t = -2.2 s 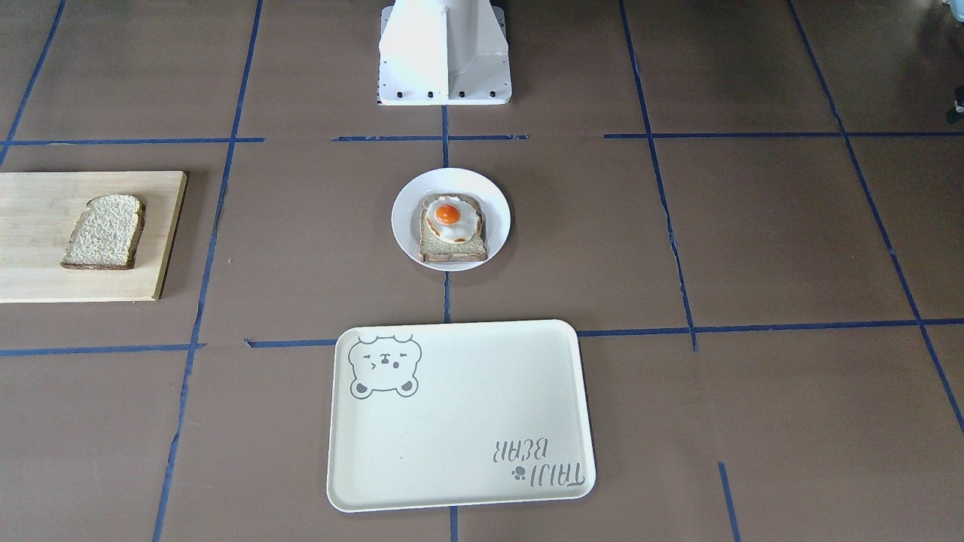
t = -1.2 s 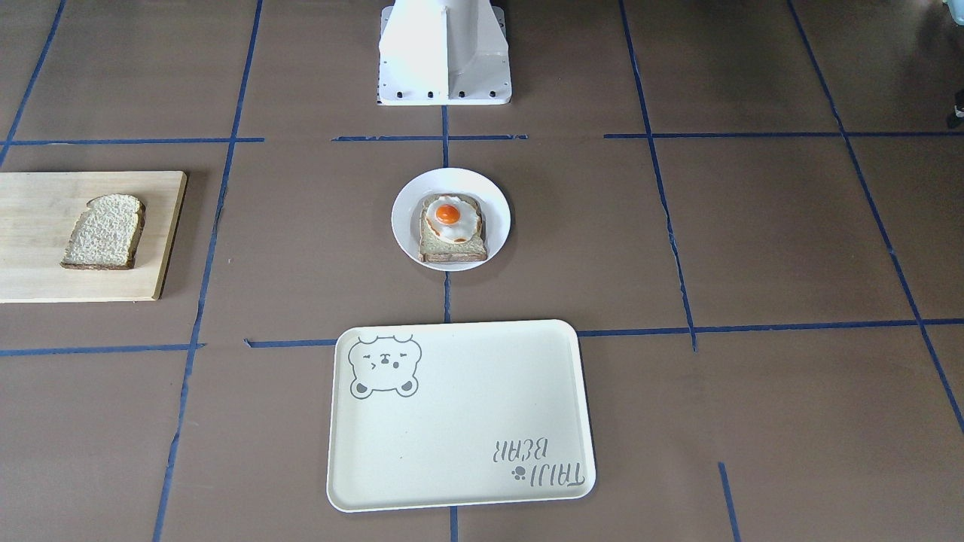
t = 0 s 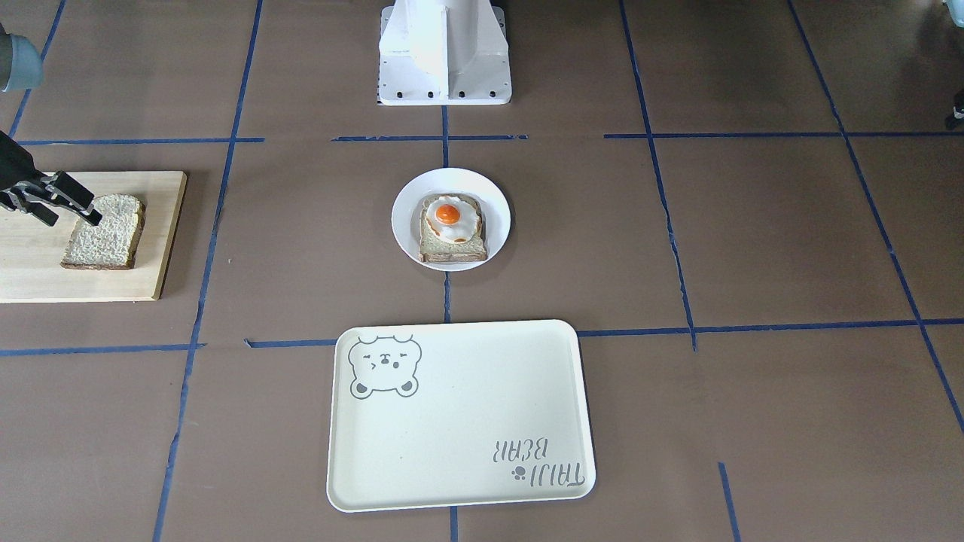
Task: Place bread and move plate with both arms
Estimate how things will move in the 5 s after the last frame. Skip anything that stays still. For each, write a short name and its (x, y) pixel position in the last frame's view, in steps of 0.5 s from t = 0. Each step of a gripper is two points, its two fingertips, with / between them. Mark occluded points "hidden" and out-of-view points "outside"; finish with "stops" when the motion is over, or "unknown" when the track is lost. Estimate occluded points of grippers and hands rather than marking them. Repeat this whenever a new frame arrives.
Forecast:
plain bread slice: (104, 232) (104, 232) (104, 232) (108, 232) (118, 230) (138, 223) (188, 216) (255, 212) (342, 207) (428, 203) (448, 208)
robot's right gripper: (98, 221)/(57, 222) (104, 214)/(69, 214) (107, 214)/(78, 214) (98, 216)/(92, 216) (95, 216)/(93, 216) (113, 203)/(111, 203) (146, 188)/(145, 188) (234, 193)/(233, 193) (368, 185)/(367, 186) (415, 178)/(414, 178) (430, 190)/(428, 191)

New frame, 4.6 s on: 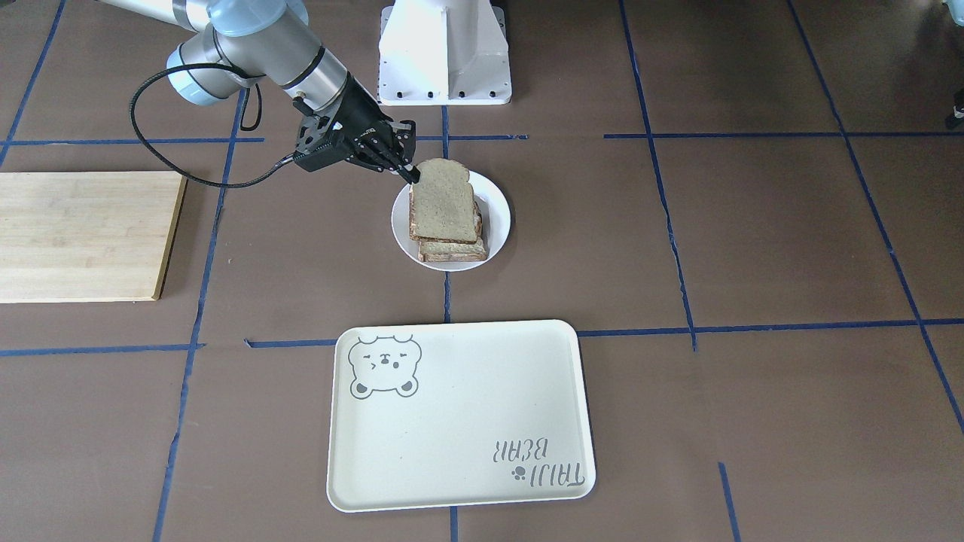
robot's left gripper: outside/(950, 124) outside/(950, 124) outside/(950, 124) outside/(950, 124) outside/(950, 124) outside/(954, 128) outside outside/(951, 169) (916, 189)/(861, 165) (772, 180)/(728, 159) (632, 174)/(592, 157)
robot's right gripper: (417, 180)/(416, 180) (431, 192)/(430, 192) (426, 197)/(425, 198) (423, 201)/(422, 201) (425, 203)/(413, 206) (409, 215)/(366, 220) (301, 252)/(248, 259) (86, 255)/(23, 273) outside outside outside

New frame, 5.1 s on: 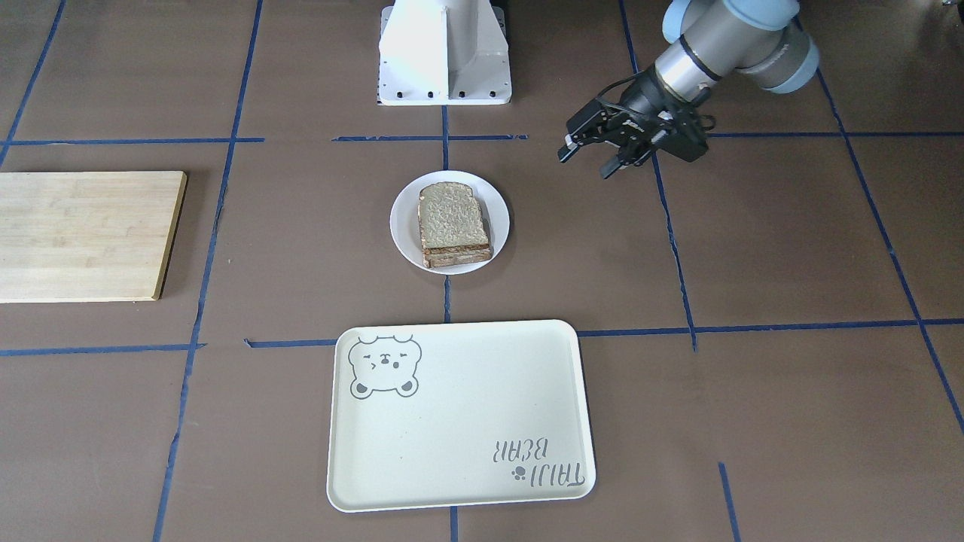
plain bread slice: (452, 217) (452, 217) (451, 217) (450, 218) (448, 218) (444, 218) (439, 219) (433, 221) (438, 283) (446, 364) (452, 422)
round white plate: (449, 221) (449, 221) (448, 222) (448, 222) (447, 223) (443, 223) (441, 224) (439, 227) (448, 286) (460, 361) (468, 416)
bread slice with fried egg: (455, 232) (455, 232) (454, 232) (454, 233) (453, 233) (448, 234) (445, 236) (442, 240) (453, 300) (468, 377) (479, 432)
robot's left gripper: (599, 175)/(560, 159) (538, 192)/(506, 172) (517, 206)/(486, 189) (503, 210)/(480, 200) (497, 214)/(484, 208) (494, 213)/(485, 209) (487, 209)/(484, 208) (483, 205)/(482, 204) (488, 233)/(488, 232) (496, 329)/(495, 329) (501, 376)/(500, 377)

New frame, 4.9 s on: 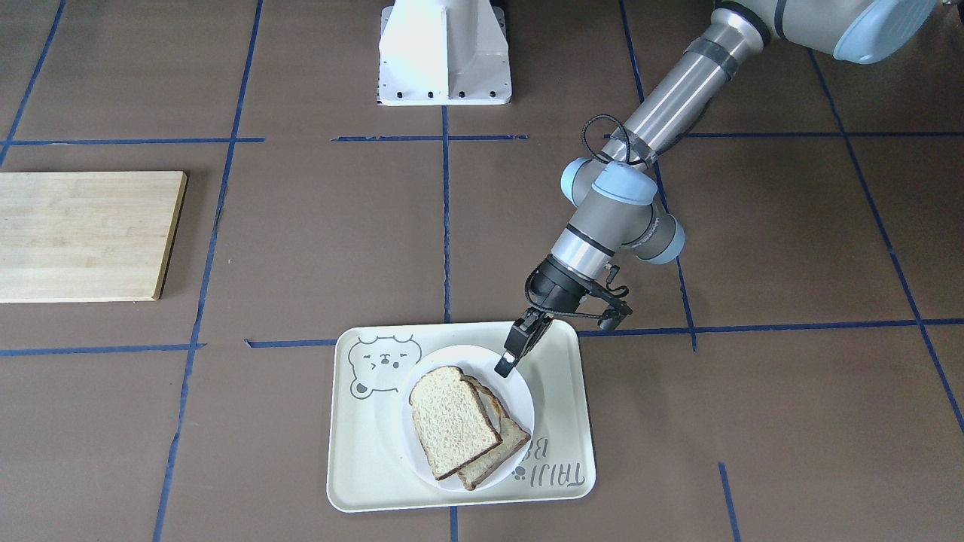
robot's left gripper: (501, 372)/(500, 373) (502, 376)/(498, 378) (524, 350)/(502, 358) (565, 290)/(523, 294) (653, 226)/(596, 221) (798, 190)/(735, 179) outside/(901, 161) outside outside stops

